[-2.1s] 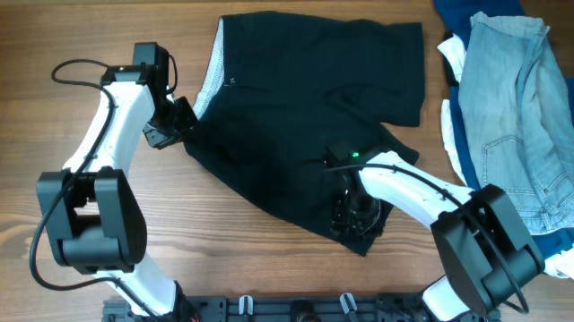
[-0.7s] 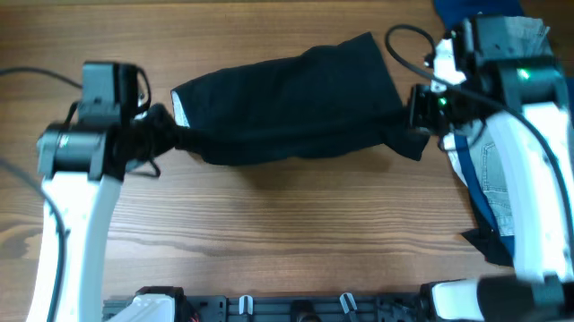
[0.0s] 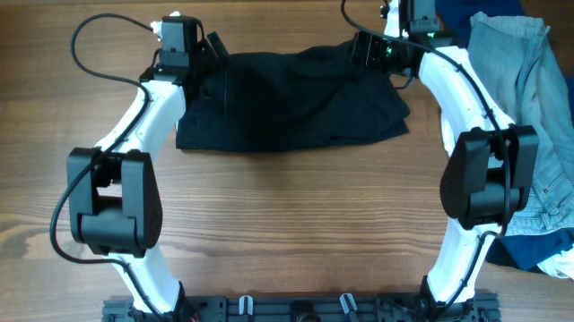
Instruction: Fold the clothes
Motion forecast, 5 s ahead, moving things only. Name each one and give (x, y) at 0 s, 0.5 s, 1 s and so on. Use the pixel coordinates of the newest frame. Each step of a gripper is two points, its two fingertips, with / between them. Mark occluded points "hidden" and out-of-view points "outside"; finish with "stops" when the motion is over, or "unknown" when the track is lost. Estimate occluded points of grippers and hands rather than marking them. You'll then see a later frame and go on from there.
black shorts: (292, 101) (292, 101) (292, 101) (292, 102) (292, 103) (292, 103) (293, 103) (289, 114) (284, 128) (280, 140) (280, 140)
robot's left gripper: (183, 64)/(219, 46) (183, 130)/(207, 122) (173, 128)/(186, 123) (190, 131)/(200, 128) (191, 152)/(191, 151) (183, 145)/(207, 135) (198, 142)/(198, 142) (210, 208)/(223, 202) (180, 192)/(218, 175) (202, 162)/(202, 162) (204, 166)/(204, 166)
robot's right gripper: (348, 53)/(384, 59) (354, 105)/(378, 109) (353, 104)/(377, 107) (352, 103)/(378, 106) (352, 103)/(378, 106) (352, 104)/(379, 107) (352, 104)/(379, 107) (346, 92)/(371, 96) (331, 74)/(341, 75) (330, 101)/(330, 101) (323, 44)/(323, 44)

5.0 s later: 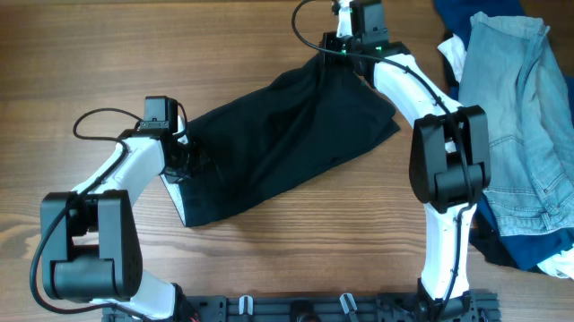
black shorts: (280, 140) (280, 140) (280, 140) (258, 123) (236, 106) (252, 104) (278, 104) (283, 105) (283, 104) (248, 94) (236, 89)
robot's left gripper: (204, 166)/(204, 166) (181, 184)/(199, 173) (166, 196)/(193, 182) (176, 167)/(177, 166) (137, 95)/(137, 95) (213, 68)/(213, 68) (286, 81)/(287, 81) (290, 88)/(327, 83) (262, 128)/(298, 142) (199, 109)/(234, 130) (254, 114)/(286, 136)
robot's right gripper: (322, 44)/(322, 44) (353, 79)/(375, 79) (342, 82)/(371, 80) (345, 82)/(361, 80) (327, 101)/(327, 101) (321, 108)/(321, 108) (316, 102)/(316, 102) (393, 26)/(394, 27) (396, 42)/(398, 43) (395, 44)/(397, 45) (390, 45)/(394, 47)

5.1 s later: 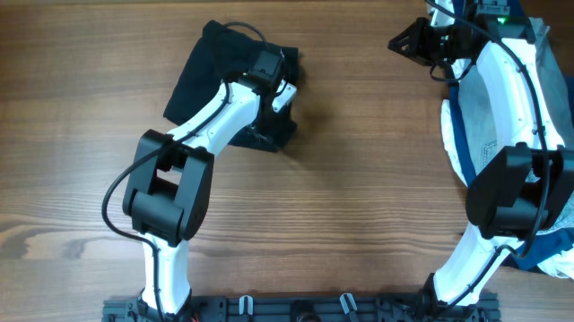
black shorts: (234, 88) (234, 88) (169, 67) (136, 46) (142, 41) (140, 42) (119, 47) (107, 50) (111, 50) stops
robot's left gripper: (252, 119)/(285, 140) (257, 130)/(262, 134) (191, 94)/(192, 94) (171, 65)/(173, 65) (149, 39)/(185, 45) (118, 45)/(158, 46) (81, 63)/(118, 54) (101, 50)/(140, 53) (98, 49)/(142, 45) (119, 25)/(167, 19) (120, 25)/(168, 20)
robot's right gripper: (390, 45)/(394, 47) (392, 45)/(395, 47) (392, 45)/(396, 47) (395, 46)/(399, 48) (388, 41)/(404, 48) (389, 47)/(407, 54) (382, 47)/(400, 54) (382, 47)/(400, 54) (413, 9)/(462, 10) (451, 81)/(516, 73) (421, 125)/(479, 112)

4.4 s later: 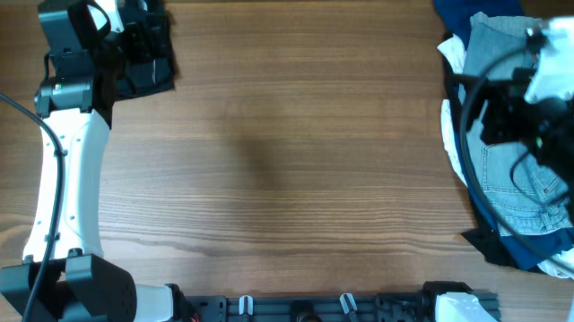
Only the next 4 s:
robot's left gripper: (119, 25)/(167, 19) (120, 25)/(167, 19) (120, 25)/(168, 20) (120, 25)/(168, 20) (127, 46)/(174, 40) (139, 158)/(186, 158) (137, 165)/(186, 167) (143, 171)/(189, 171) (143, 171)/(189, 171)
robot's right gripper: (449, 78)/(513, 70) (437, 86)/(499, 76) (397, 168)/(446, 157) (395, 171)/(443, 161) stops

